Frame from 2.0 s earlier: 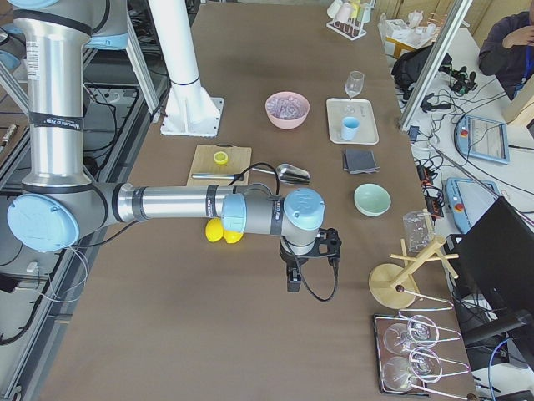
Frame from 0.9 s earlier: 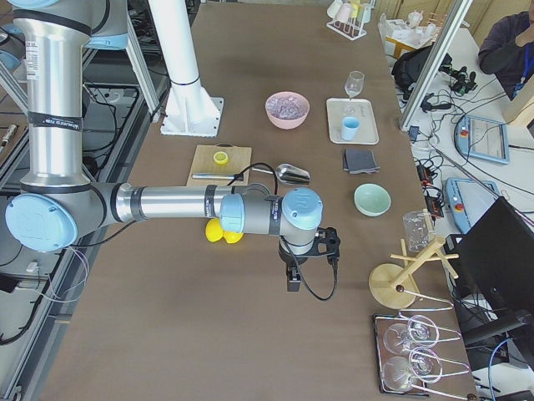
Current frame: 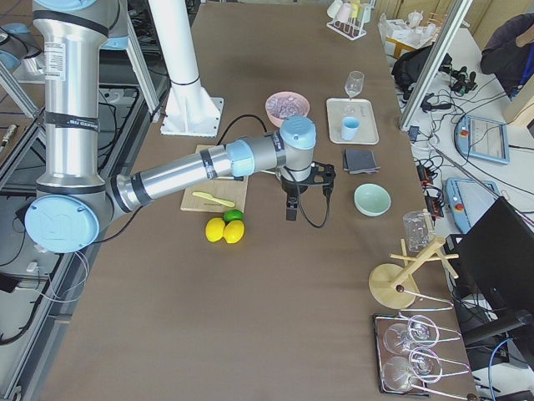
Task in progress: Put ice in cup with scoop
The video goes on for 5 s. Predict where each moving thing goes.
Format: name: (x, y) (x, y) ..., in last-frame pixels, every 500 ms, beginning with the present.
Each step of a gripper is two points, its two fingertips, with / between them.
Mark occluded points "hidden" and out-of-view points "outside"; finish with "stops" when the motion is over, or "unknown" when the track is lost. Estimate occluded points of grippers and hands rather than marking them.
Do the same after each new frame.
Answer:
metal scoop: (288, 174) (288, 174) (288, 174) (288, 174) (288, 174) (288, 174) (288, 174) (288, 174) (294, 165) (298, 156) (296, 145)
robot's left gripper: (296, 7)/(292, 9) (296, 27)/(288, 27) (297, 42)/(287, 43) (298, 51)/(285, 52) (295, 69)/(280, 69) (294, 76)/(279, 76) (293, 83)/(277, 85) (294, 89)/(278, 91) (294, 89)/(277, 92) (289, 92)/(272, 93) (289, 93)/(273, 93)
robot's right gripper: (289, 181)/(285, 204) (270, 156)/(267, 173) (265, 160)/(263, 175) (262, 163)/(260, 177) (262, 166)/(260, 180) (260, 167)/(259, 179) (260, 168)/(259, 178) (259, 171)/(258, 176) (260, 166)/(259, 169) (270, 162)/(271, 166) (280, 168)/(282, 172)

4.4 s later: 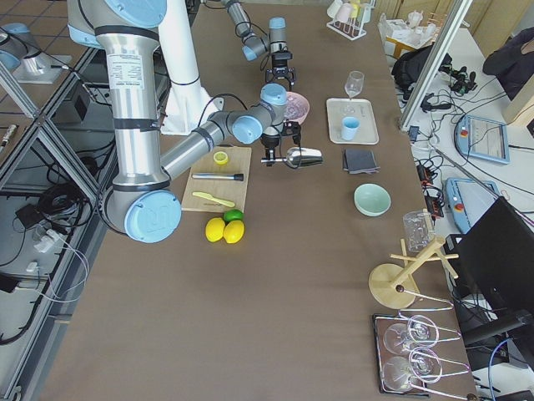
metal scoop: (299, 157) (296, 146) (294, 135) (290, 124) (271, 113) (268, 110) (265, 108) (263, 105) (266, 106) (268, 107) (271, 107)
robot's left gripper: (289, 92)/(273, 93) (289, 93)/(272, 93) (293, 96)/(277, 97) (302, 95)/(285, 96) (300, 97)/(283, 98) (291, 101)/(274, 101) (290, 100)/(273, 100) (293, 99)/(276, 99) stops
robot's right gripper: (269, 162)/(269, 166) (280, 168)/(282, 172) (278, 163)/(281, 166) (273, 141)/(277, 143) (252, 120)/(257, 123) (250, 109)/(254, 112) (252, 107)/(255, 110) (247, 105)/(251, 108) (249, 105)/(253, 108) (254, 104)/(258, 106) (256, 108)/(260, 109)

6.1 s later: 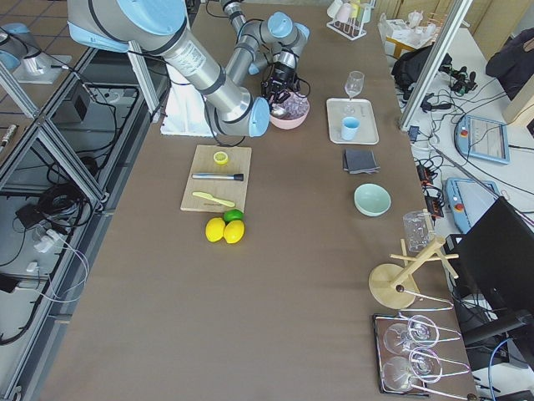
robot's left gripper: (294, 102)/(278, 104) (294, 100)/(277, 102) (296, 99)/(279, 100) (296, 97)/(279, 98) (296, 97)/(279, 98) (297, 96)/(280, 97) (297, 96)/(280, 96) (299, 94)/(282, 94) (300, 93)/(283, 93) (301, 91)/(284, 91) (303, 85)/(286, 85)
robot's right gripper: (263, 110)/(267, 111) (267, 114)/(271, 115) (268, 119)/(272, 120) (267, 122)/(272, 123) (269, 125)/(273, 125) (268, 125)/(272, 126) (267, 130)/(271, 131) (267, 132)/(271, 133) (262, 128)/(266, 129) (259, 121)/(263, 122) (258, 115)/(262, 116)

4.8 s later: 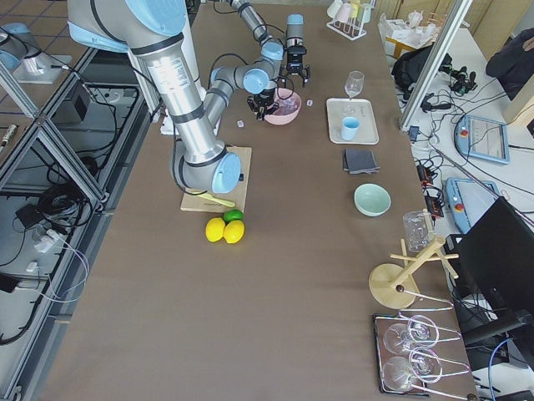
metal scoop: (275, 103) (282, 96) (291, 93) (305, 97) (313, 101) (316, 104) (319, 106) (325, 108) (333, 108) stops
robot's left gripper: (303, 88)/(286, 88) (302, 78)/(286, 78) (296, 67)/(280, 68) (295, 53)/(281, 55) (292, 33)/(283, 37) (289, 19)/(284, 24) (285, 9)/(283, 14) (285, 3)/(284, 9) stops
robot's right gripper: (257, 117)/(261, 118) (262, 111)/(266, 112) (269, 105)/(273, 107) (279, 106)/(283, 109) (287, 121)/(290, 124) (285, 121)/(287, 124) (291, 113)/(293, 116) (301, 111)/(303, 115) (307, 110)/(308, 113) (307, 109)/(309, 112) (303, 111)/(304, 114)

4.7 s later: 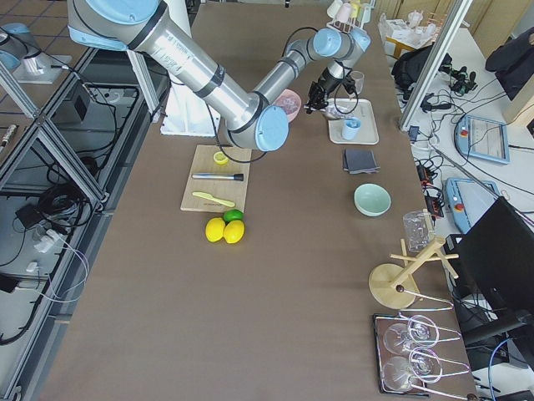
metal scoop: (334, 111) (333, 110) (332, 109) (331, 108) (329, 105) (326, 105) (323, 104) (321, 110) (319, 132) (316, 150) (310, 159)
robot's right gripper: (306, 110)/(307, 113) (302, 111)/(303, 115) (303, 108)/(304, 111) (302, 102)/(303, 105) (298, 98)/(300, 101) (297, 98)/(299, 101) (297, 98)/(298, 101) (291, 104)/(293, 108) (288, 134)/(289, 138) (284, 155)/(284, 159) (279, 168)/(279, 172)

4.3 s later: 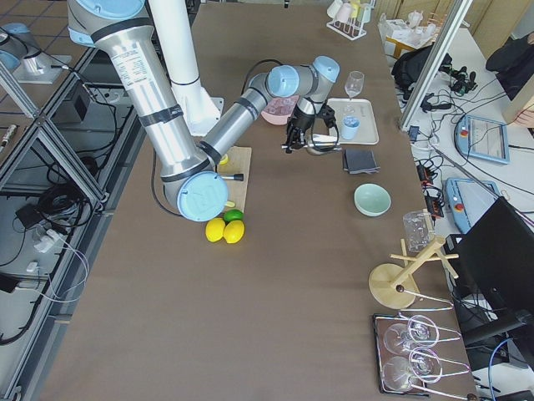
metal scoop: (318, 146) (312, 155) (306, 164) (302, 169) (299, 170) (298, 171) (297, 173) (296, 175) (295, 175) (295, 175) hidden
robot's right gripper: (285, 150)/(287, 154) (282, 164)/(282, 168) (273, 167)/(273, 171) (266, 164)/(266, 168) (267, 169)/(267, 172) (266, 173)/(266, 177) (266, 174)/(266, 178) (266, 174)/(265, 178) (266, 169)/(266, 179) (266, 163)/(267, 180) (273, 163)/(273, 181)

